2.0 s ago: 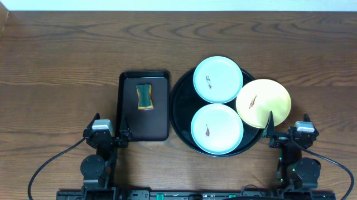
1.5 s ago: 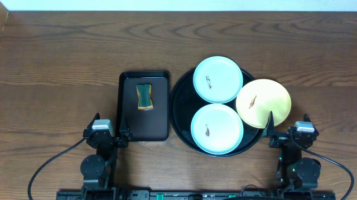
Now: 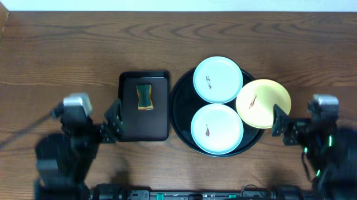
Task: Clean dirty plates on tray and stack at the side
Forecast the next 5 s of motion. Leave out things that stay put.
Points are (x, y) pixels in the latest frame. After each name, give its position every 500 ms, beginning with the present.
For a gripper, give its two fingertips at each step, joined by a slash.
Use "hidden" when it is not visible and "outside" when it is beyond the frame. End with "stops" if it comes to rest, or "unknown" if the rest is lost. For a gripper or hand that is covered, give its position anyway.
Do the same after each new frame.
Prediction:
robot's left gripper: (91, 103)/(118, 100) (107, 97)/(131, 91) (115, 99)/(132, 93) (116, 99)/(132, 94) (116, 99)/(132, 94) (116, 99)/(131, 94) (120, 95)/(136, 90) (137, 99)/(150, 96) (136, 102)/(149, 100) (140, 100)/(145, 99) (142, 97)/(145, 97)
robot's right gripper: (275, 106)/(310, 105) (250, 107)/(267, 109) (237, 130)/(247, 130) (241, 131)/(247, 132) (241, 131)/(244, 132) stops

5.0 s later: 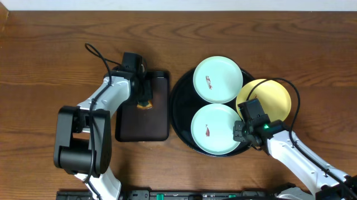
green and yellow sponge: (144, 97) (144, 97) (144, 101) (144, 101) (144, 102) (144, 103) (140, 104) (134, 103) (137, 99) (138, 100) (141, 105)
robot's left gripper: (142, 97)/(145, 97) (137, 92)/(149, 89) (133, 97)/(146, 94) (135, 99)/(148, 96) (139, 101)/(149, 99) (143, 103)/(144, 103) (136, 102)/(137, 102) (131, 104)/(132, 104) (134, 99)/(136, 99) (135, 99)/(136, 99) (139, 108)/(140, 108)

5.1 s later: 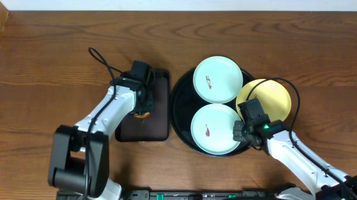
green and yellow sponge: (142, 106) (143, 109) (143, 109) (142, 106) (141, 102) (141, 99) (146, 97) (149, 97) (145, 103) (142, 108) (142, 111)
robot's left gripper: (140, 108)/(141, 108) (131, 109)/(151, 106) (132, 109)/(149, 106) (139, 111)/(140, 111) (134, 102)/(135, 102) (140, 100)/(141, 99) (150, 97)/(151, 98) (153, 97)/(153, 97) (137, 96)/(138, 96) (141, 111)/(142, 110) (141, 111)/(143, 111)

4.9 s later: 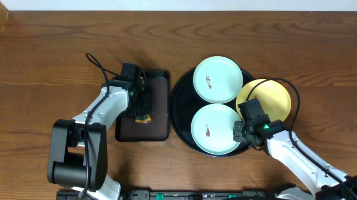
green and yellow sponge: (143, 112) (140, 107) (137, 98) hidden hidden hidden (143, 94) (173, 108) (203, 121) (208, 126) (208, 128)
robot's left gripper: (139, 111)/(145, 110) (139, 107)/(140, 107) (133, 102)/(134, 102) (138, 92)/(139, 92) (137, 93)/(139, 92) (138, 92)/(139, 92) (139, 91)/(140, 91) (192, 106)/(194, 106) (205, 121)/(206, 121) (203, 125)/(204, 125) (204, 127)/(205, 127)

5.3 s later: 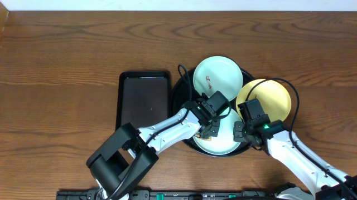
green and yellow sponge: (208, 130) (216, 125) (205, 116) (165, 103) (144, 103) (138, 104) stops
mint green plate: (217, 129) (217, 129) (217, 129) (217, 129) (216, 129) (215, 129) (215, 129) (221, 121) (227, 113) (228, 106) (225, 100)
robot's left gripper: (206, 129)/(207, 129) (216, 129)/(217, 129) (213, 101)/(214, 101) (167, 102)/(168, 102) (134, 103)/(135, 103) stops
robot's right gripper: (242, 131)/(242, 131) (242, 131)/(242, 131) (242, 131)/(242, 131) (242, 131)/(242, 131) (241, 131)/(241, 131) (240, 130)/(240, 130) (239, 130)/(239, 130) (247, 115)/(247, 115) (253, 97)/(253, 97) (239, 94)/(239, 94) (231, 93)/(231, 93)

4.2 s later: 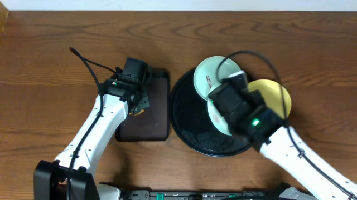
mint green plate: (230, 109) (227, 104) (223, 98) (279, 72) (329, 89) (356, 102) (355, 102) (342, 97) (320, 89) stops
robot's right gripper: (249, 96)/(249, 96) (239, 92)/(239, 92) (232, 91)/(232, 91) (308, 71)/(308, 71) outside (351, 92)/outside (346, 94)/(354, 99) (309, 82)/(315, 86) (299, 62)/(308, 65) (247, 63)/(256, 62) (238, 76)/(245, 74)

